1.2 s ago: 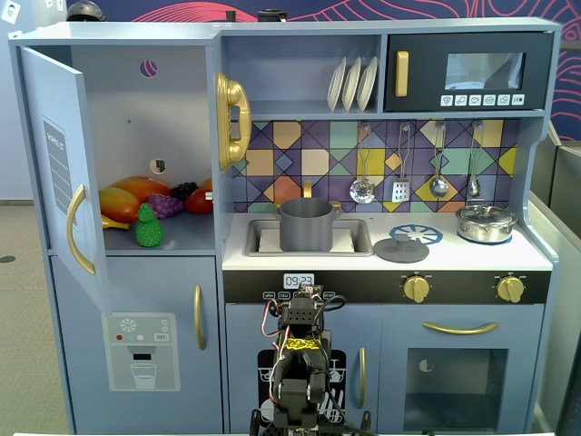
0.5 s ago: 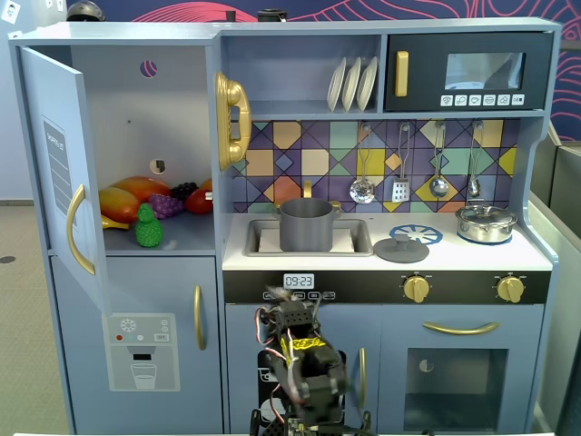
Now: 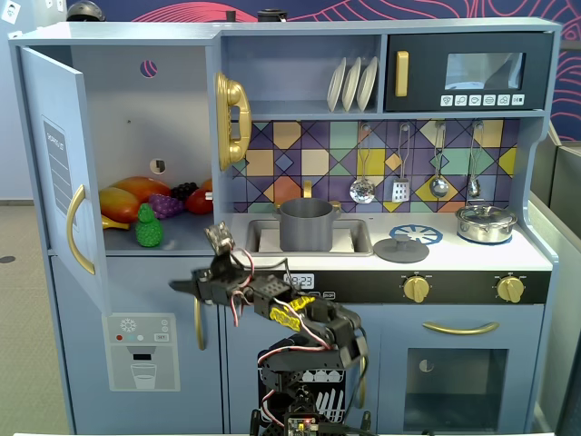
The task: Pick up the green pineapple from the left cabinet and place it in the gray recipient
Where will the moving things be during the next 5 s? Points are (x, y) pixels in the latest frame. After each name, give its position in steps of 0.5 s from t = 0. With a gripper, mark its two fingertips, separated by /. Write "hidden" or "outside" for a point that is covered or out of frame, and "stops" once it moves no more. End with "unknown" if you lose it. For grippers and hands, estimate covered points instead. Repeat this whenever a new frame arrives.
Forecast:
green toy pineapple: (149, 227) (149, 227) (149, 226) (150, 225) (148, 221) (150, 203) (199, 187) (282, 160) hidden hidden hidden
black robot gripper: (169, 284)/(172, 282) (144, 252)/(154, 249) (139, 244)/(157, 241) (134, 236)/(160, 233) (129, 226)/(161, 222) (131, 208)/(164, 201) (180, 187)/(213, 181) (266, 153)/(295, 154) (289, 168)/(317, 170) (293, 191)/(324, 191) (294, 219)/(321, 219)

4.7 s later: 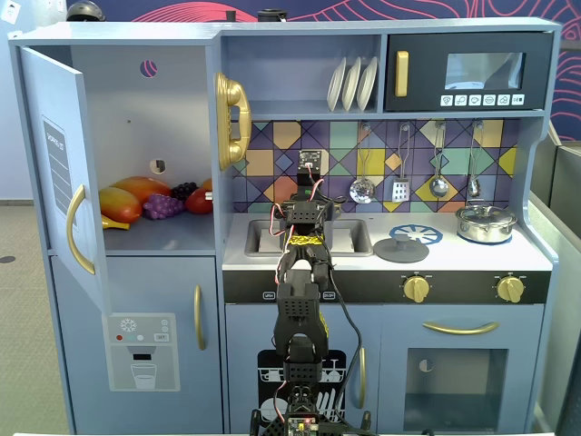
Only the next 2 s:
black robot gripper: (293, 197)/(327, 197) (295, 233)/(318, 233) (297, 270)/(309, 270) (298, 293)/(305, 293) (299, 309)/(305, 309)

